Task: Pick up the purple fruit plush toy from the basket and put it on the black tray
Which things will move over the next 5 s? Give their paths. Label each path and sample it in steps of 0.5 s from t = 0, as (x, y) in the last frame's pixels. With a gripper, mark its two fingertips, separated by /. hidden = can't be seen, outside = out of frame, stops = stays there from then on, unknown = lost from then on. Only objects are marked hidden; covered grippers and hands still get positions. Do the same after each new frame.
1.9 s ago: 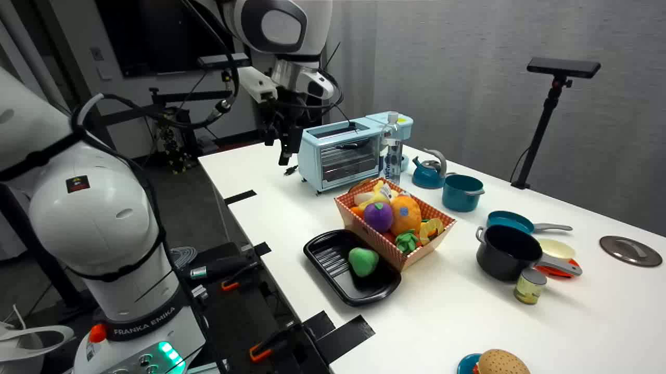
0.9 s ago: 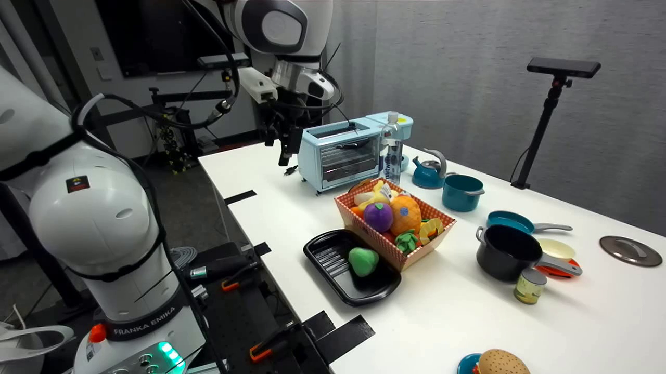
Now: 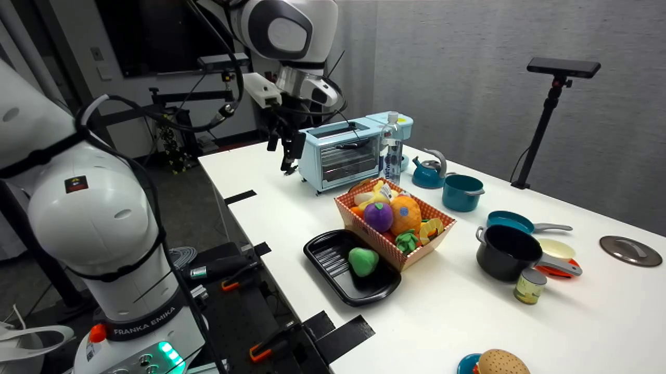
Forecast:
gripper: (285, 170)/(272, 152) (304, 174)/(287, 160) (326, 179)/(309, 166) (347, 182)/(330, 171) (365, 189)/(347, 177) (380, 197)/(360, 186) (382, 202)/(363, 191) (385, 200)/(366, 190) (395, 196)/(375, 185) (396, 216)/(377, 202) (374, 226)/(356, 213)

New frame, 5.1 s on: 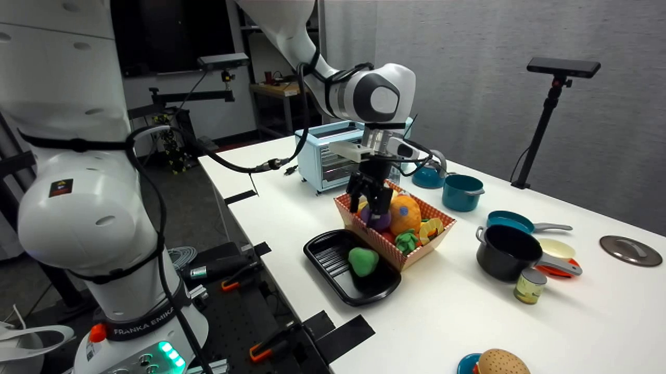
purple fruit plush toy: (376, 217) (375, 215) (375, 213) (375, 205) (377, 216) (377, 216) (376, 216) (376, 216) (376, 215) (367, 195) (346, 184)
gripper: (371, 227)/(354, 214) (364, 228)/(345, 216) (364, 221)/(344, 209) (372, 201)/(352, 191) (379, 200)/(358, 190) (381, 208)/(361, 197) (378, 213)/(358, 202) (369, 216)/(361, 211) (365, 214)/(364, 213) (359, 196)/(357, 195) (337, 185)/(336, 184)

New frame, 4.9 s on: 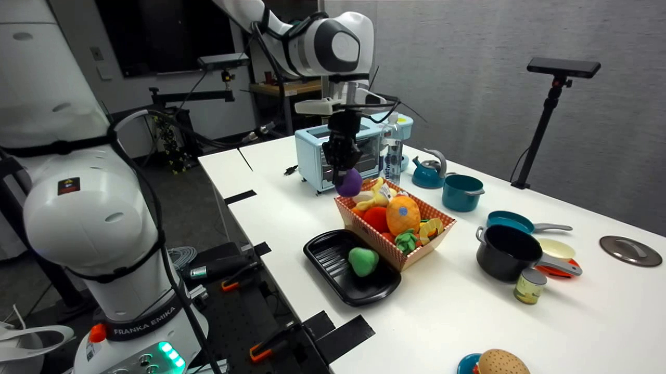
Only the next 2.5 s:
purple fruit plush toy: (348, 183) (333, 191) (338, 223) (344, 256) (344, 270) (341, 268)
gripper: (340, 185)/(338, 184) (323, 193)/(322, 192) (317, 197)/(315, 197) (317, 202)/(309, 197) (321, 201)/(303, 191) (320, 202)/(300, 192)

